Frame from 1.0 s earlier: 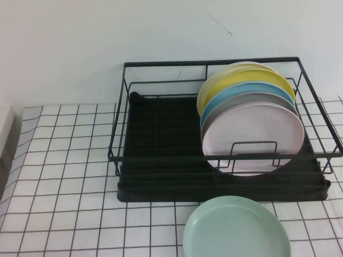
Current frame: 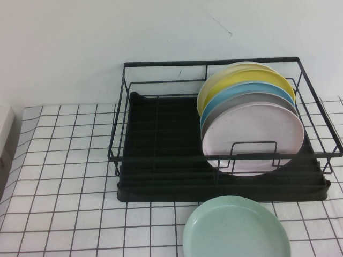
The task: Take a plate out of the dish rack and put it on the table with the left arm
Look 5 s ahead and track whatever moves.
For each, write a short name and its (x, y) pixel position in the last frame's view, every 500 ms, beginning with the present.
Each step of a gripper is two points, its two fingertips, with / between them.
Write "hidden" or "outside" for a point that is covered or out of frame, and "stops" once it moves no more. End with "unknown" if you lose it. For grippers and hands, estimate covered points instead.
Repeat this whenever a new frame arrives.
pink plate: (253, 139) (253, 139) (253, 139) (253, 139) (253, 139) (253, 139) (253, 139) (253, 139) (253, 139) (260, 118) (285, 80)
robot's left gripper: outside outside outside outside (130, 97)/(130, 97) (211, 106)/(216, 111) (221, 105)/(233, 115) (224, 115)/(232, 126) (222, 118)/(228, 126) (234, 89)/(236, 91) (240, 8)/(241, 8)

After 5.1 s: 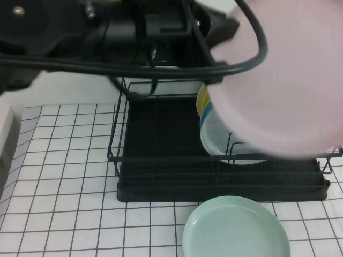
pink plate: (289, 72) (249, 218) (238, 231) (238, 242) stops
robot's left gripper: (241, 25)/(242, 25) (204, 180)/(205, 181) (199, 203)/(199, 203) (191, 204)/(212, 209) (203, 177)/(205, 177) (157, 109)/(157, 109) (143, 102)/(143, 102) outside outside outside outside

